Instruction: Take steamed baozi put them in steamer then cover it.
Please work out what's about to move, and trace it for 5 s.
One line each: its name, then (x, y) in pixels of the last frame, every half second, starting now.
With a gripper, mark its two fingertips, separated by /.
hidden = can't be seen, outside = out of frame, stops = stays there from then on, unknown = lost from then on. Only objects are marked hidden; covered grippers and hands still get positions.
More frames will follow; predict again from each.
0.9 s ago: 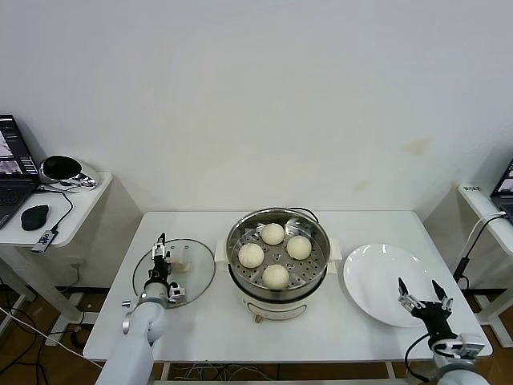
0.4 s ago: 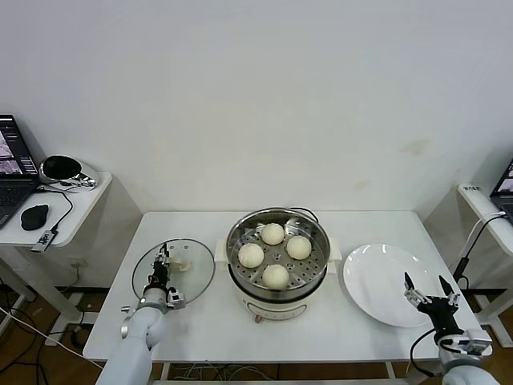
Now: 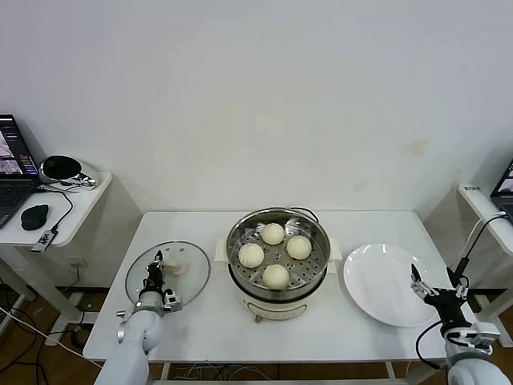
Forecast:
glass lid with cream handle: (168, 276) (153, 271) (171, 256) (189, 240) (214, 232) (249, 235) (277, 238) (277, 243) (277, 248) stops
robot's left gripper: (161, 234)/(162, 236) (142, 228)/(143, 230) (131, 211)/(132, 213) (147, 193)/(149, 196) (209, 181)/(210, 183) (260, 187)/(260, 189) (268, 190)/(268, 193) (267, 195)/(268, 198) (269, 199)/(269, 201) (266, 201)/(267, 203) (270, 200)/(271, 210)
robot's right gripper: (453, 258)/(418, 253) (451, 248)/(417, 243) (443, 244)/(410, 238) (437, 248)/(404, 242) (432, 252)/(400, 244) (430, 255)/(399, 247) (427, 254)/(395, 247) (426, 255)/(394, 248) stops

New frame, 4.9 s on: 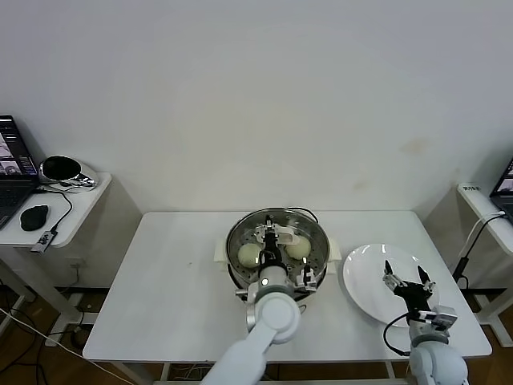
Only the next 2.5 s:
robot's left gripper: (269, 202)/(270, 208) (275, 196)/(279, 218) (267, 196)/(274, 222) (194, 193)/(218, 217) (157, 240)/(193, 253) (154, 289)/(190, 298)
robot's right gripper: (422, 256)/(391, 249) (423, 257)/(392, 249) (422, 257)/(391, 251) (417, 260)/(386, 254) (391, 276)/(360, 275) (390, 299)/(358, 300)

